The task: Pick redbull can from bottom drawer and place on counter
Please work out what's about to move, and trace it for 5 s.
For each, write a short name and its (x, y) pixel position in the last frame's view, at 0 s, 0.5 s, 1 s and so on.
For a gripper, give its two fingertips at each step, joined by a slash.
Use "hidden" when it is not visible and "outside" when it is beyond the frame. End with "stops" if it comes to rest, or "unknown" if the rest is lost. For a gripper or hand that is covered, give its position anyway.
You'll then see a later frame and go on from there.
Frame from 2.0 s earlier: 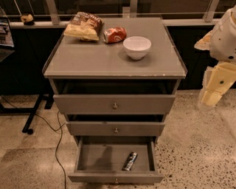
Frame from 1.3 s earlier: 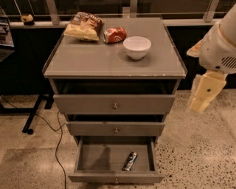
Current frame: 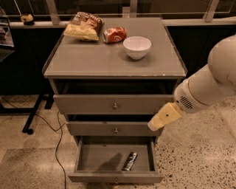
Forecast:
robot gripper with yellow fingers: (151, 128)/(178, 97) (149, 127)/(178, 100) (146, 130)/(178, 110) (142, 134)/(174, 121) (139, 135)/(170, 127) (141, 133)/(174, 131) (142, 131)/(178, 134) (140, 128)/(176, 136) (135, 127)/(169, 135) (135, 130)/(167, 139) (134, 133)/(165, 142)

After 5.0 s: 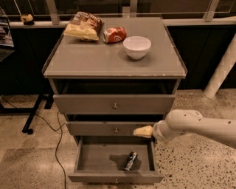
robot gripper with yellow fingers: (134, 133)/(165, 142) (131, 137)/(161, 147) (130, 140)/(159, 151) (130, 142)/(159, 155) (131, 144)/(159, 158) (130, 146)/(158, 161) (129, 148)/(156, 164) (129, 148)/(154, 165) (127, 147)/(150, 166) (127, 147)/(149, 166) (127, 148)/(149, 168)

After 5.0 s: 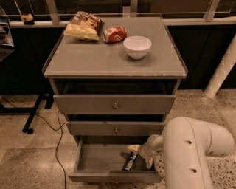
silver and blue Red Bull can: (130, 161) (130, 161) (130, 161) (130, 161) (130, 161) (130, 161) (130, 161) (131, 161) (133, 162) (135, 162) (135, 163)
robot gripper with yellow fingers: (127, 148)/(149, 168) (125, 148)/(147, 168) (123, 147)/(145, 166) (121, 149)/(143, 167) (121, 151)/(143, 168) (121, 152)/(143, 169) (121, 155)/(144, 169) (123, 156)/(143, 169) (127, 159)/(141, 167) (129, 162)/(140, 167) (130, 162)/(140, 167)

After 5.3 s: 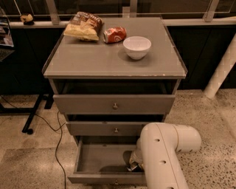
silver and blue Red Bull can: (135, 163) (133, 163) (133, 162) (133, 161) (135, 159) (134, 160) (134, 154) (132, 154) (131, 155) (129, 154) (128, 151)
robot gripper with yellow fingers: (130, 162)/(140, 167) (128, 162)/(138, 167) (128, 160)/(138, 166) (127, 159)/(137, 164) (129, 158)/(139, 162) (129, 158)/(139, 162) (128, 152)/(137, 156) (126, 153)/(135, 156) (124, 154)/(133, 156) (122, 153)/(132, 156) (119, 152)/(130, 154)

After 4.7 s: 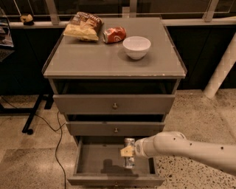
silver and blue Red Bull can: (129, 154) (126, 149) (124, 141) (123, 134) (121, 133) (112, 117) (102, 91) (100, 91) (96, 84) (88, 70) (83, 54)
robot gripper with yellow fingers: (121, 153)/(132, 155) (117, 150)/(129, 152) (114, 143)/(126, 145) (112, 137)/(125, 138) (110, 136)/(123, 137) (102, 120)/(115, 121) (92, 94)/(105, 94) (90, 94)/(103, 94) (85, 88)/(99, 88) (78, 74)/(91, 73) (73, 58)/(85, 57)

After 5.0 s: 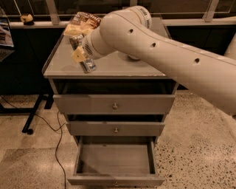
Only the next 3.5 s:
silver and blue Red Bull can: (83, 54) (83, 51) (84, 48) (80, 41) (79, 40) (78, 41) (78, 41) (79, 45)
robot gripper with yellow fingers: (73, 58)/(85, 57) (73, 54)/(86, 54) (74, 51)/(86, 51) (71, 44)/(83, 43) (70, 43)/(81, 42) (69, 45)/(80, 43) (69, 45)/(80, 43) (68, 46)/(83, 42)

